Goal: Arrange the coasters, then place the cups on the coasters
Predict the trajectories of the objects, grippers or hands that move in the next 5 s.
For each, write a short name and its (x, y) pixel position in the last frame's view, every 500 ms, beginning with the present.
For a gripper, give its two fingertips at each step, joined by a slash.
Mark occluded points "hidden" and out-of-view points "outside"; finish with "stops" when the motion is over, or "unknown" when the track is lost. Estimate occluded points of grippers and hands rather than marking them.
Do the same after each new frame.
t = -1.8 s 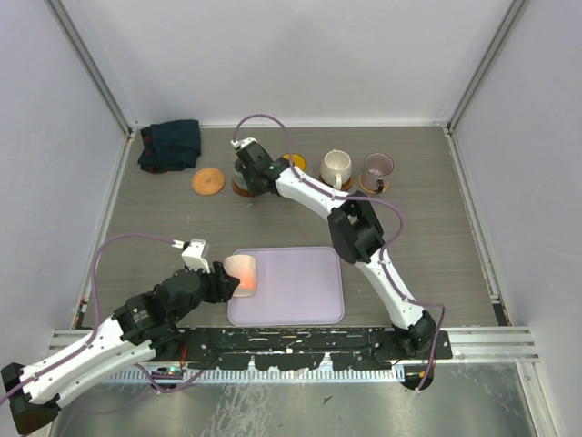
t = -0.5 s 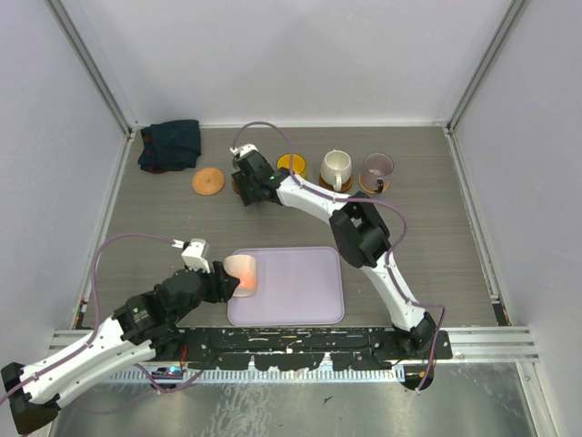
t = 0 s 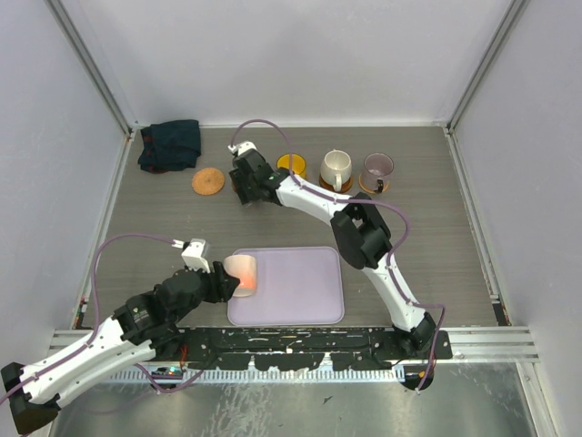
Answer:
pink mug: (240, 275) (240, 275) (240, 275) (240, 275) (240, 275) (240, 275) (240, 275) (241, 276) (245, 276) (256, 276) (267, 269)
robot's right gripper: (243, 196)/(259, 188) (238, 201)/(254, 192) (235, 203)/(251, 194) (240, 211)/(258, 201) (223, 213)/(238, 202) (233, 255)/(243, 246) (233, 267)/(238, 261) (233, 267)/(233, 267) (238, 272)/(238, 272) (251, 281)/(253, 277) (265, 285)/(271, 275)

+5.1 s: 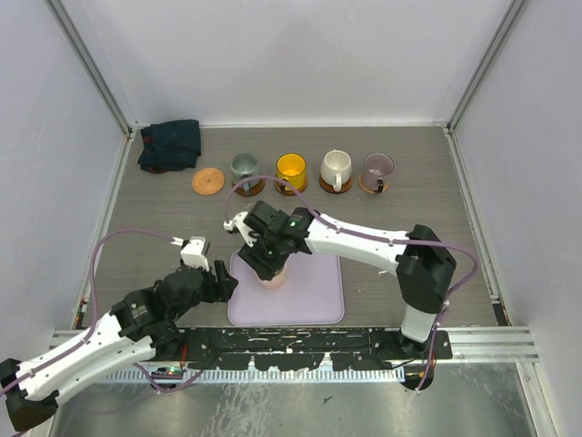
pink mug: (270, 268) (269, 268) (269, 268) (269, 268) (269, 268) (269, 268) (269, 268) (270, 268) (276, 269) (283, 267) (288, 265)
robot's left gripper: (216, 277)/(236, 280) (216, 263)/(238, 269) (213, 231)/(238, 247) (224, 238)/(246, 258) (224, 211)/(234, 240) (235, 226)/(236, 251) (242, 225)/(245, 252) (249, 233)/(251, 259) (260, 245)/(260, 270) (268, 265)/(268, 286) (262, 260)/(271, 281)
robot's right gripper: (262, 277)/(271, 264) (266, 230)/(282, 215) (306, 228)/(327, 218) (322, 227)/(345, 220) (330, 226)/(355, 221) (333, 222)/(360, 219) (325, 226)/(350, 222) (321, 231)/(345, 226) (317, 234)/(342, 229) stops

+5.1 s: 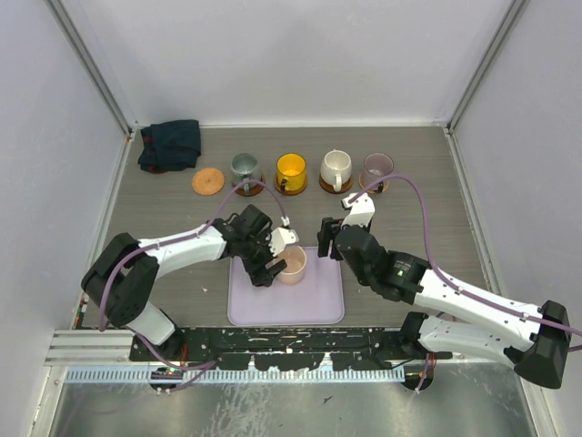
pink mug: (289, 264) (292, 262) (294, 260) (296, 261) (296, 261) (299, 259) (302, 255) (296, 247) (280, 230) (255, 207) (218, 183)
robot's left gripper: (262, 263)/(270, 284) (265, 255)/(274, 277) (271, 254)/(278, 274) (275, 258)/(279, 270) (275, 259)/(280, 272) (278, 257)/(281, 267) (283, 263)/(284, 266) (281, 260)/(283, 263) (264, 242)/(267, 245) (240, 227)/(244, 229) (204, 201)/(208, 202)
robot's right gripper: (319, 234)/(343, 231) (318, 236)/(341, 233) (317, 237)/(341, 233) (317, 238)/(340, 234) (317, 238)/(340, 234) (317, 238)/(340, 234) (316, 238)/(340, 235) (317, 238)/(340, 235) (321, 233)/(341, 231) (333, 238)/(352, 237) (323, 252)/(342, 248)

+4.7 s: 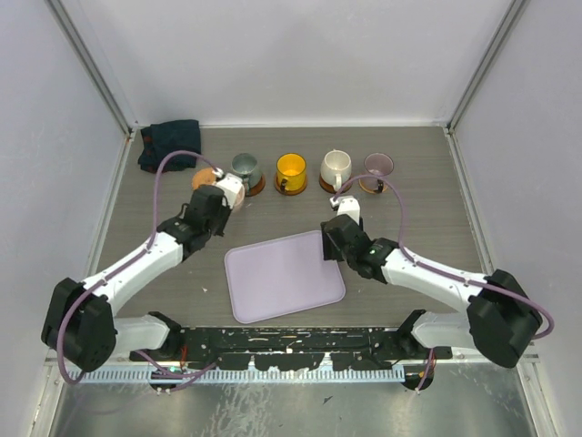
pink mug: (229, 193) (207, 173) (205, 165) (205, 172) stops
lilac tray: (285, 277) (285, 277) (284, 280) (286, 290) (284, 298) stops
robot's left gripper: (217, 216)/(220, 217) (199, 195)/(202, 196) (197, 182)/(201, 183) (199, 193)/(203, 193) (200, 194)/(203, 195) (199, 191)/(203, 191) (200, 192)/(204, 192) (198, 189)/(207, 190) (194, 183)/(208, 183) (176, 183)/(195, 182) (162, 187)/(183, 185)
robot's right gripper: (327, 246)/(347, 243) (327, 258)/(341, 255) (335, 268)/(336, 268) (339, 281)/(340, 281) (335, 286)/(341, 285) (336, 286)/(343, 284) (335, 286)/(344, 284) (331, 285)/(349, 281) (322, 278)/(336, 273) (298, 280)/(298, 280) (262, 286)/(262, 285)

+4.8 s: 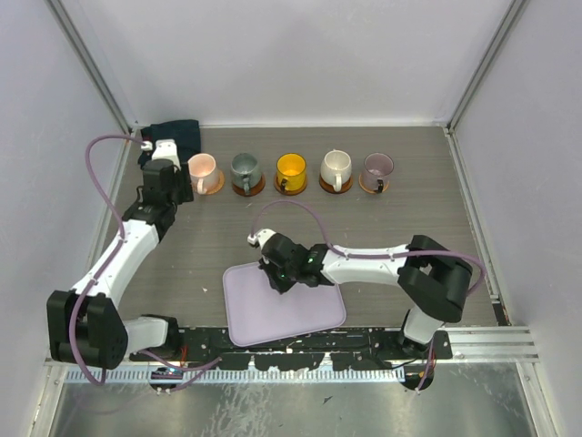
lilac tray: (284, 298) (284, 298) (284, 298) (283, 294) (281, 290) stops
robot's left gripper: (164, 188)/(184, 186) (163, 195)/(183, 192) (164, 196)/(184, 193) (166, 199)/(188, 196) (167, 201)/(189, 198) (167, 201)/(189, 198) (167, 201)/(190, 198) (160, 199)/(193, 194) (154, 197)/(187, 186) (134, 193)/(168, 178) (126, 198)/(160, 182)
robot's right gripper: (272, 285)/(273, 285) (243, 287)/(244, 286) (236, 277)/(236, 277) (242, 263)/(243, 263) (244, 257)/(244, 257) (244, 253)/(245, 253) (245, 249)/(245, 249) (234, 240)/(235, 239) (328, 197)/(333, 197) (397, 179)/(430, 193) (422, 184)/(455, 205)

